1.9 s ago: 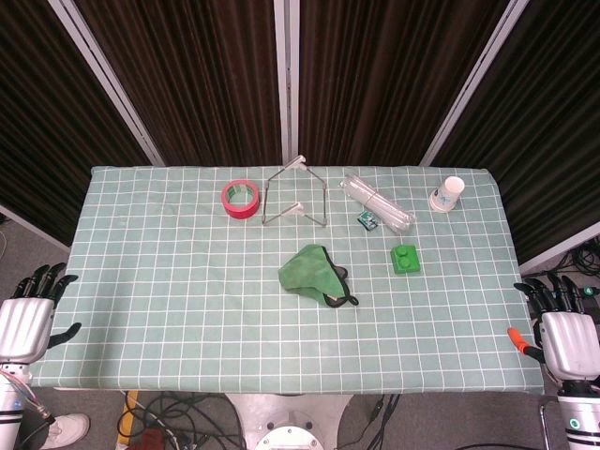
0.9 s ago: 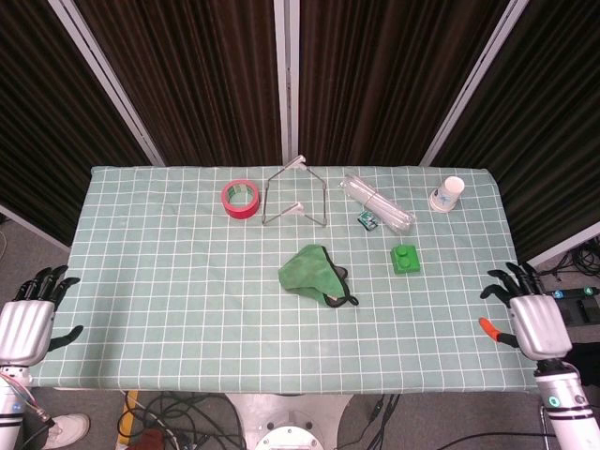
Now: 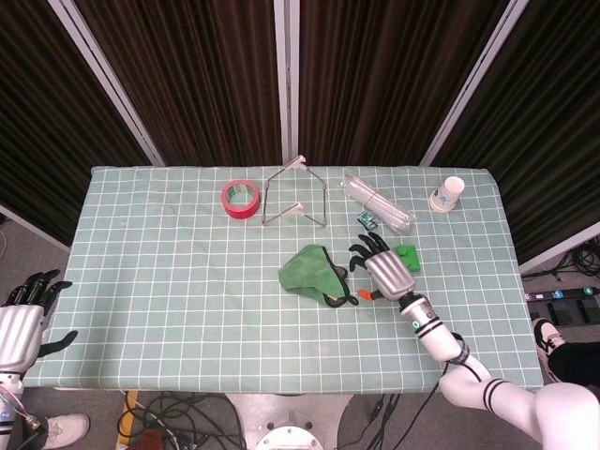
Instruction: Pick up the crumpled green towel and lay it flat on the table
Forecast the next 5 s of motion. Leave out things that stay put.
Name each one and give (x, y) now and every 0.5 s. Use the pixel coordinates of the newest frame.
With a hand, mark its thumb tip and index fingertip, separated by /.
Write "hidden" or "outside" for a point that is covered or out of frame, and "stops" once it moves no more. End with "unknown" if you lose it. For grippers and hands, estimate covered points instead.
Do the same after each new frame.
green towel: (315, 276) (310, 276) (306, 279) (304, 281) (304, 283) (291, 266) (261, 250) (252, 246) (241, 249) (240, 251) (249, 251)
left hand: (76, 332)/(71, 283) (76, 332)/(70, 283) (77, 334)/(73, 285) (77, 332)/(72, 284) (98, 310)/(96, 262) (169, 284)/(171, 238) (214, 277)/(209, 241) (239, 274)/(229, 246) (238, 273)/(226, 246) (236, 276)/(224, 249) (227, 282)/(221, 259)
right hand: (359, 292)/(352, 270) (339, 293)/(326, 268) (326, 302)/(312, 284) (318, 298)/(305, 289) (306, 280)/(292, 272) (277, 239)/(267, 231) (258, 225)/(249, 214) (241, 223)/(233, 212) (228, 227)/(217, 216) (230, 231)/(219, 219) (247, 231)/(238, 219)

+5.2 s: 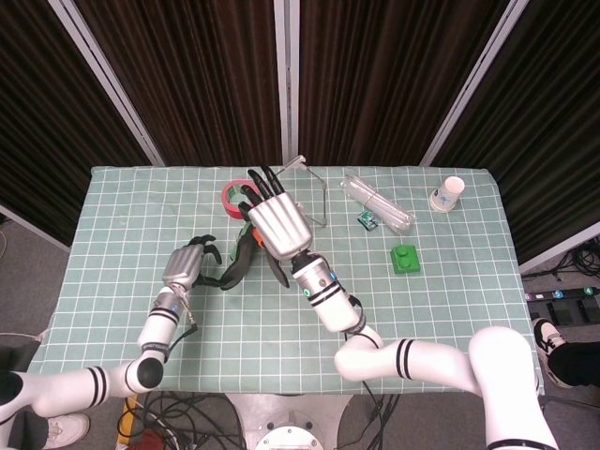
green towel: (253, 251) (256, 250) (260, 247) (265, 236) (251, 214) (253, 257) (261, 272) (269, 284) (274, 297) (279, 304) (280, 305)
left hand: (223, 284)/(220, 262) (221, 284)/(218, 270) (206, 276)/(203, 270) (184, 234)/(177, 231) (172, 217)/(165, 211) (190, 276)/(187, 270) (197, 301)/(198, 292) (208, 322)/(212, 308) (214, 337)/(228, 301) (216, 337)/(228, 297) (212, 330)/(221, 289)
right hand: (254, 231)/(246, 219) (258, 228)/(250, 217) (275, 231)/(266, 218) (293, 220)/(287, 206) (294, 210)/(287, 196) (310, 263)/(303, 251) (317, 291)/(308, 280) (325, 313)/(314, 303) (333, 330)/(321, 322) (337, 346)/(321, 321) (331, 347)/(311, 296)

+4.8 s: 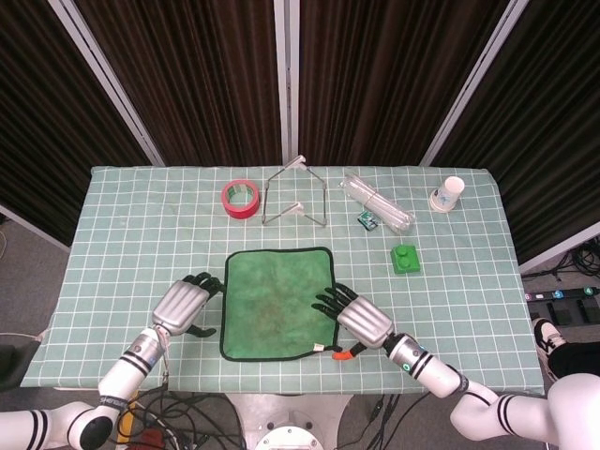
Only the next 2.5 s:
left hand: (215, 331)/(224, 291) (209, 327)/(218, 287) (204, 326)/(213, 285) (195, 319)/(204, 279) (158, 306)/(161, 265) (119, 302)/(112, 260)
right hand: (334, 356)/(312, 306) (326, 332)/(310, 280) (326, 329)/(310, 279) (336, 338)/(317, 290) (388, 319)/(377, 266) (457, 307)/(456, 249)

